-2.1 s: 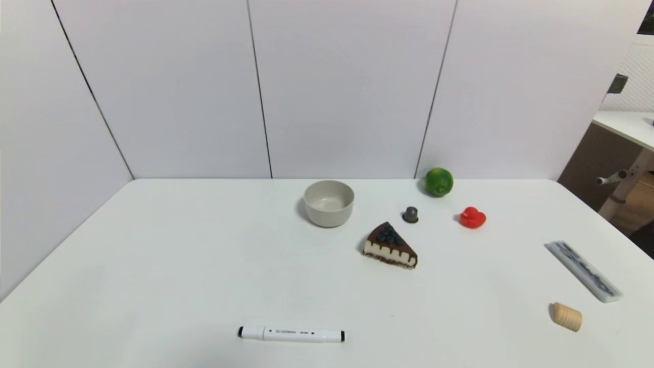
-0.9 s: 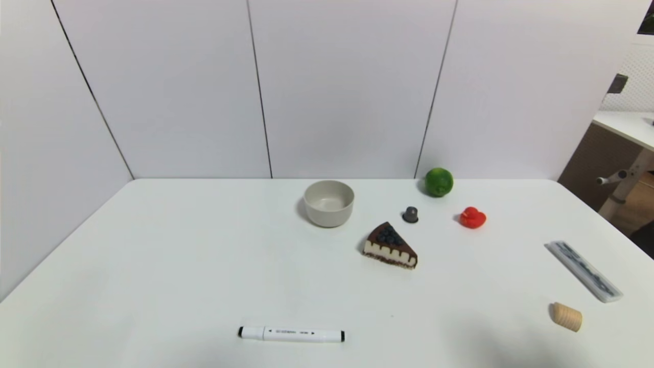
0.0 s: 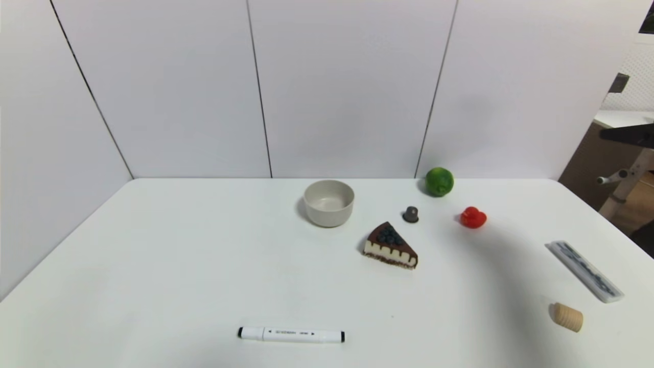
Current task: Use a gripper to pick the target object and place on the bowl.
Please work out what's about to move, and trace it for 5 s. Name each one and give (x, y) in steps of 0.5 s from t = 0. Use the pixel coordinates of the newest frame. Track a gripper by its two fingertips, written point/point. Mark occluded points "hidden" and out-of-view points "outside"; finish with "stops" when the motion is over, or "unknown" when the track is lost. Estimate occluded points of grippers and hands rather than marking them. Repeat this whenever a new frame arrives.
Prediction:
clear plastic compass case: (585, 271) (585, 271) (585, 271) (585, 271) (585, 271) (585, 271) (585, 271) (585, 271) (586, 269) (588, 266) (565, 253)
robot's right gripper: (598, 139)/(653, 131) (576, 183)/(623, 172) (572, 223)/(623, 214) (568, 248)/(618, 241) (562, 264)/(611, 260) (558, 268)/(606, 264) (555, 269)/(603, 265) (555, 268)/(602, 264) (567, 270)/(593, 268) (573, 273)/(587, 272) (564, 249)/(577, 248)

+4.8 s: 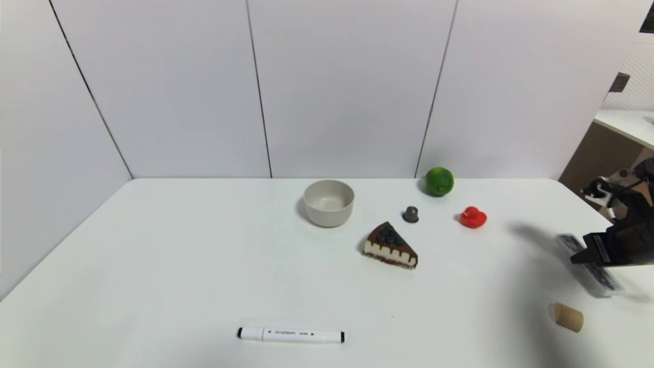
clear plastic compass case: (589, 264) (530, 236) (436, 199) (377, 185) (353, 189) (328, 194) stops
robot's right gripper: (573, 261)/(588, 260) (527, 235)/(539, 232) (419, 196)/(429, 190) (347, 175)/(356, 169) (322, 171)/(331, 165) (318, 180)/(331, 172) (314, 166)/(339, 154) (357, 104)/(392, 94) (531, 158)/(561, 132) (650, 336)/outside outside

